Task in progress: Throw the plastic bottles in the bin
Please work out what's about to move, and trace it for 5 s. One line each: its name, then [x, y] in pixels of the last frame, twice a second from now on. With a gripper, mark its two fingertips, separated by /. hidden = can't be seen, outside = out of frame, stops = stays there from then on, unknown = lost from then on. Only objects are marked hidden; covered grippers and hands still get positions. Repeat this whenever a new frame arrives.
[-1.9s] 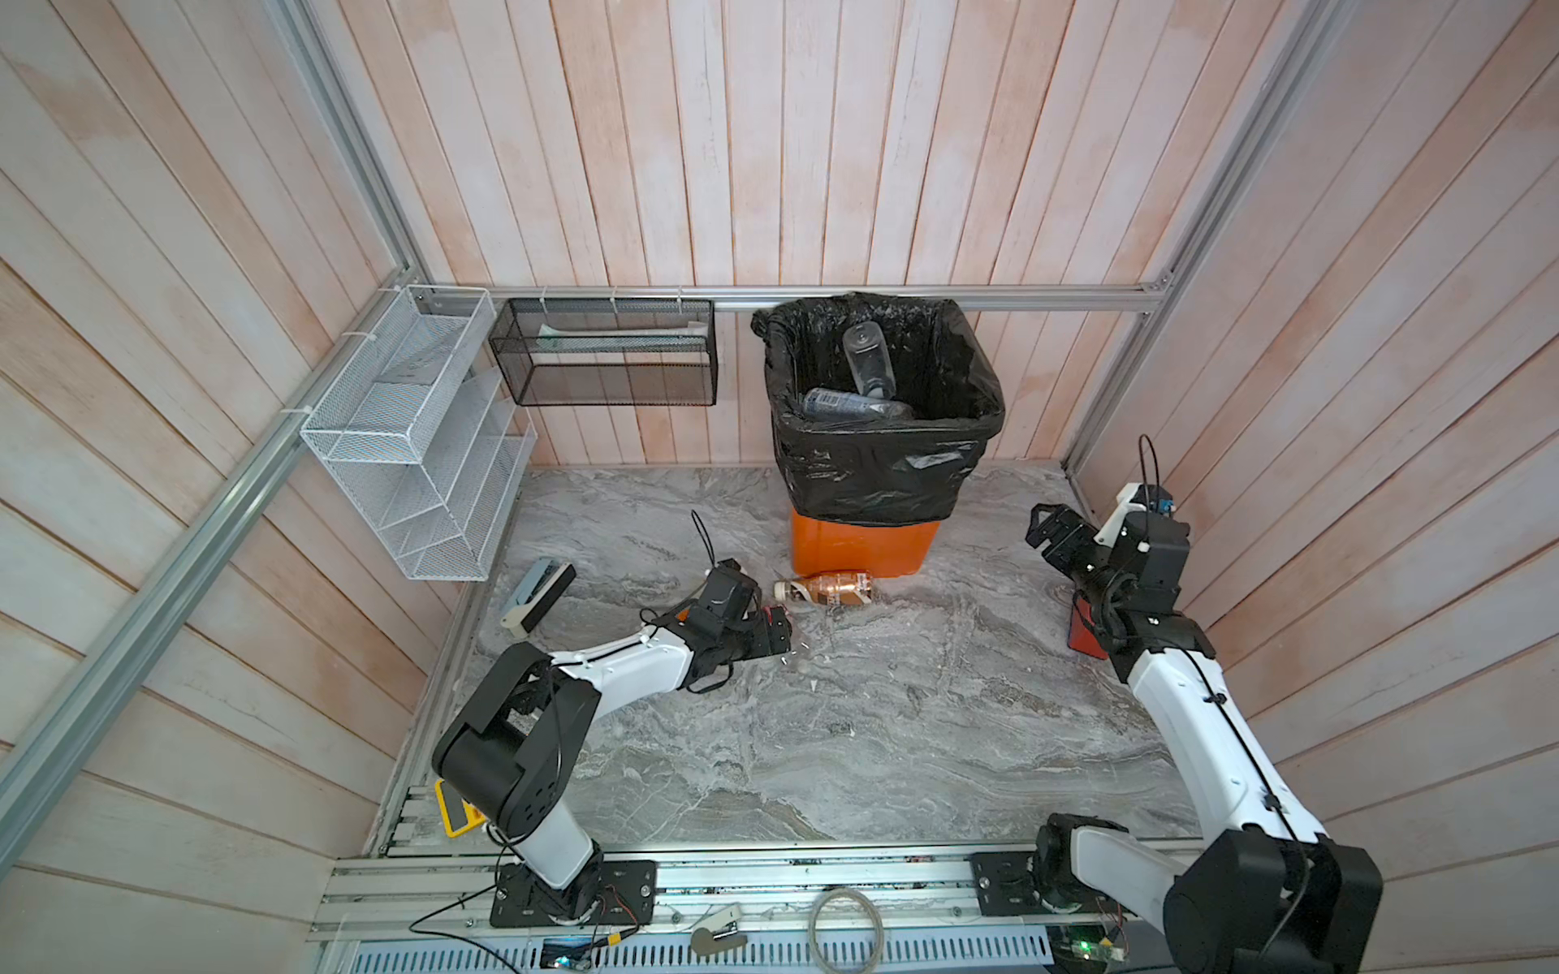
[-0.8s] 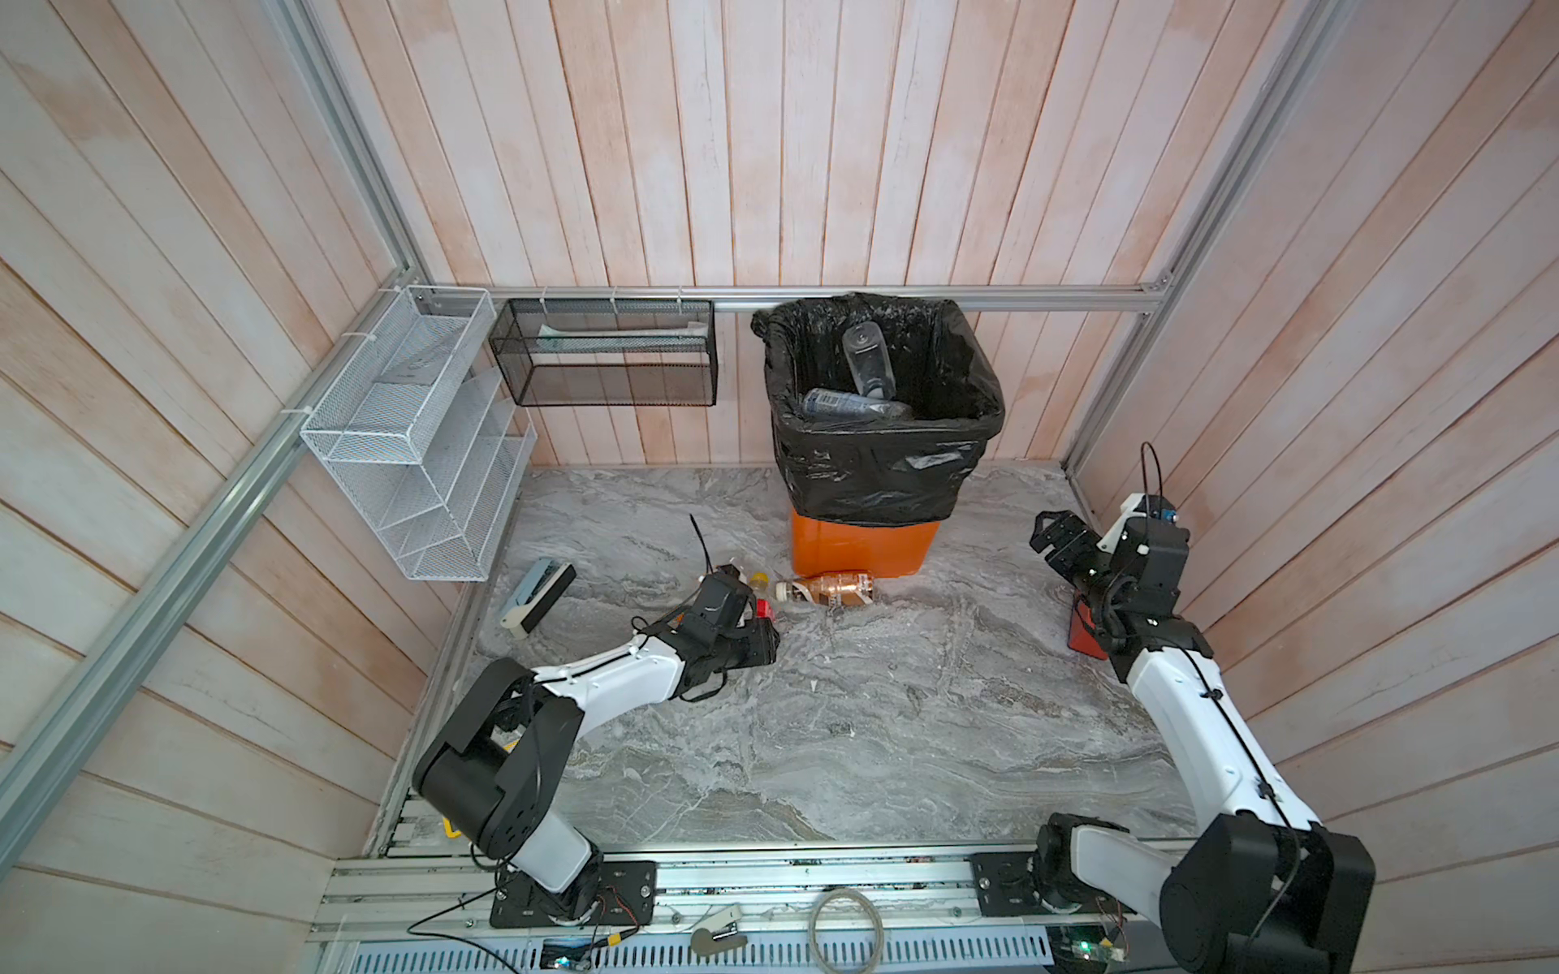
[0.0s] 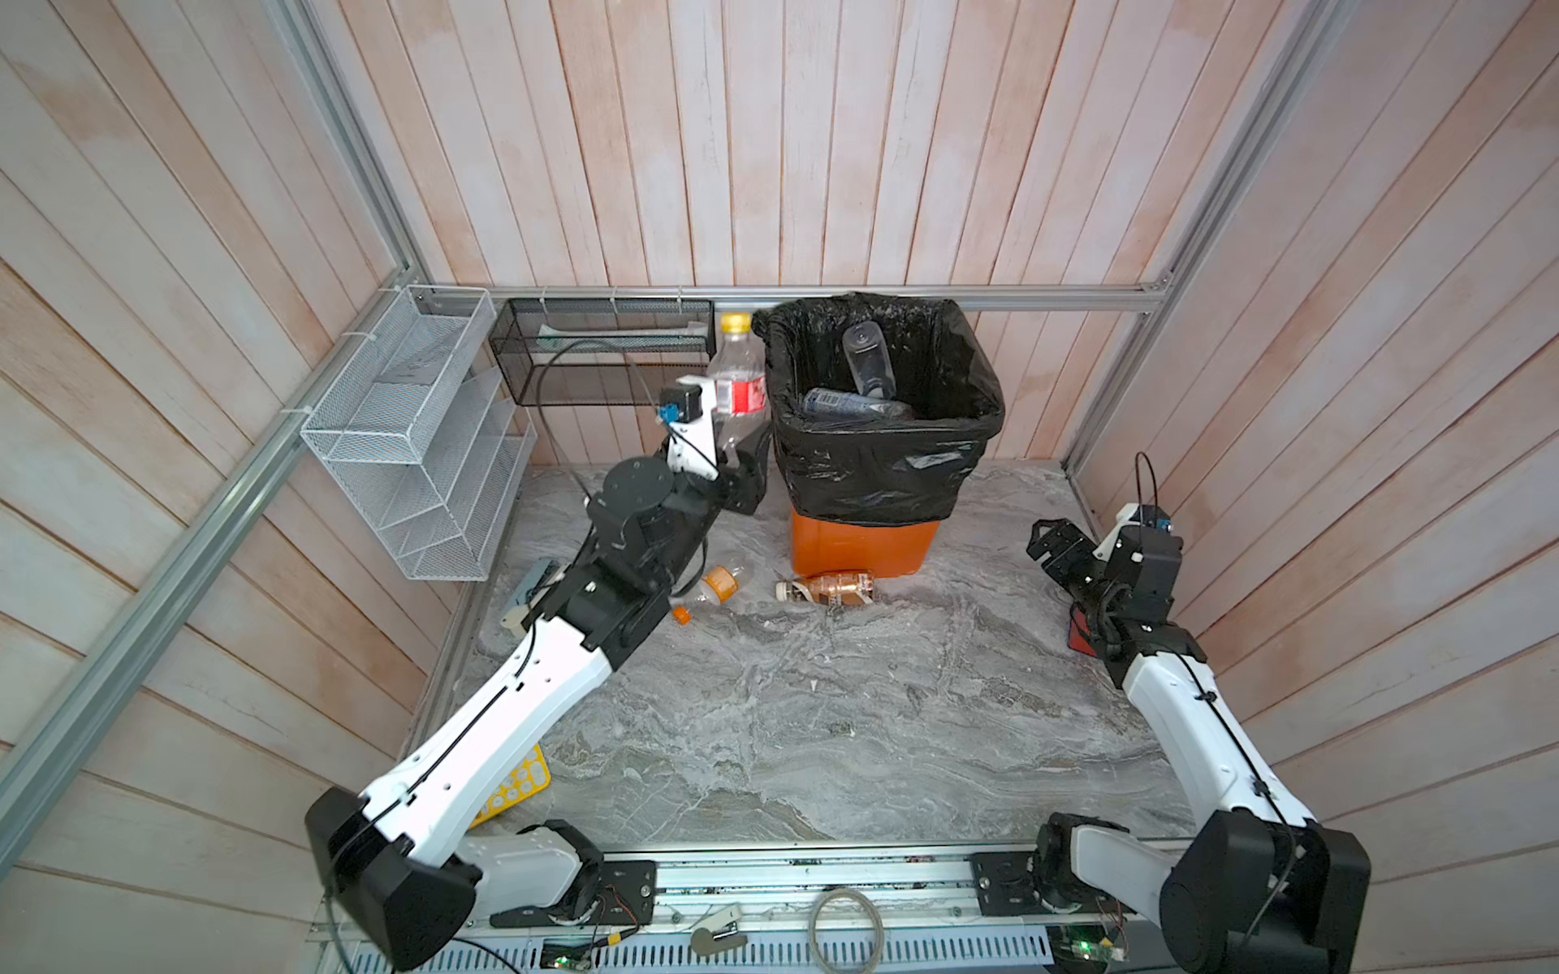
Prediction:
red-label bottle with yellow cap: [738, 390] [879, 373] [889, 378] [894, 380] [894, 380] [894, 380] [894, 380] [894, 380] [894, 380] [901, 394] [901, 394]
orange-label bottle with orange cap: [714, 589] [714, 589] [714, 589] [714, 589] [714, 589] [716, 591] [693, 490] [711, 304] [855, 407] [840, 409] [837, 407]
left gripper: [765, 431]/[724, 421] [860, 399]/[840, 390] [778, 444]/[769, 458] [742, 530]/[728, 532] [739, 590]/[718, 573] [734, 598]/[712, 581] [708, 506]/[680, 498] [736, 324]/[692, 326] [826, 404]/[818, 382] [770, 441]/[763, 416] [745, 547]/[743, 518]
right gripper: [1028, 550]/[1038, 521] [1030, 550]/[1040, 519] [1029, 550]/[1038, 520] [1028, 553]/[1038, 524] [1026, 557]/[1036, 528] [1024, 560]/[1033, 530] [1023, 560]/[1033, 531] [1023, 562]/[1033, 533] [1026, 562]/[1035, 531] [1018, 575]/[1026, 545] [930, 609]/[922, 584]

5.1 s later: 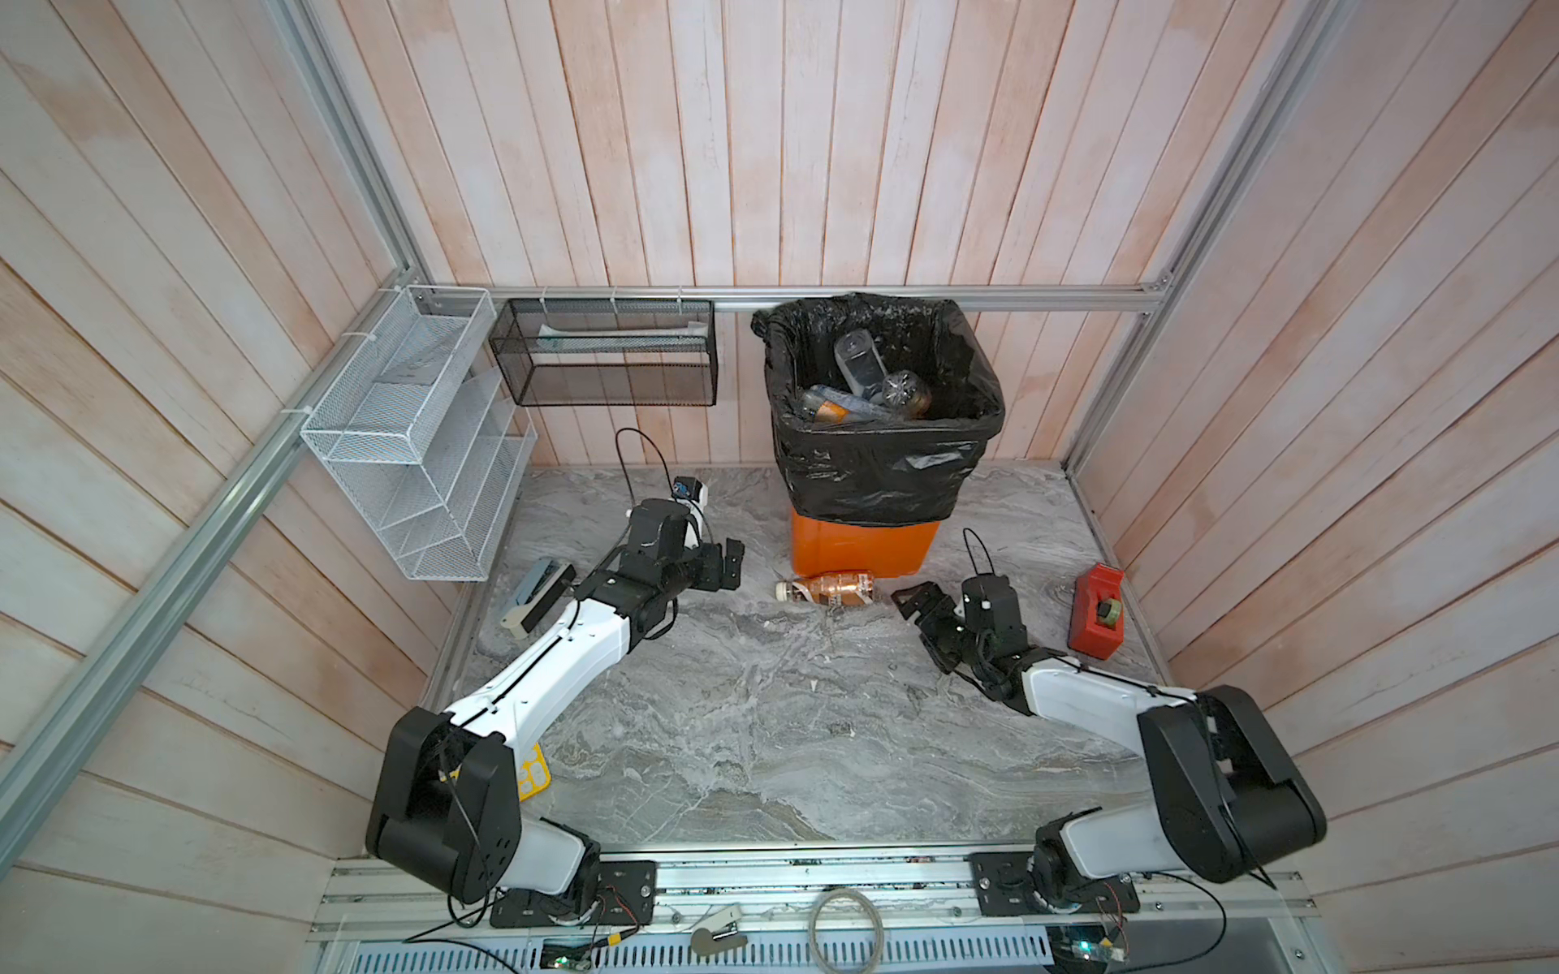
brown bottle with cream cap: [828, 589] [828, 589] [828, 589] [839, 607] [897, 592] [938, 509] [896, 399] [846, 389] [822, 400] stops
left gripper: [738, 575]/[738, 545] [733, 614]/[736, 582] [731, 623]/[731, 589] [728, 625]/[728, 590] [722, 625]/[721, 590] [721, 619]/[718, 585] [721, 615]/[717, 581] [718, 612]/[713, 578] [711, 610]/[703, 575] [686, 614]/[673, 578] [650, 616]/[630, 580]
right gripper: [906, 618]/[894, 594] [860, 614]/[845, 577] [853, 606]/[840, 575] [863, 616]/[849, 588] [916, 605]/[905, 573] [955, 524]/[950, 486] [918, 409]/[925, 370] [1000, 367]/[1025, 305] [1020, 497]/[1042, 441] [995, 606]/[1010, 562] [980, 633]/[991, 589]

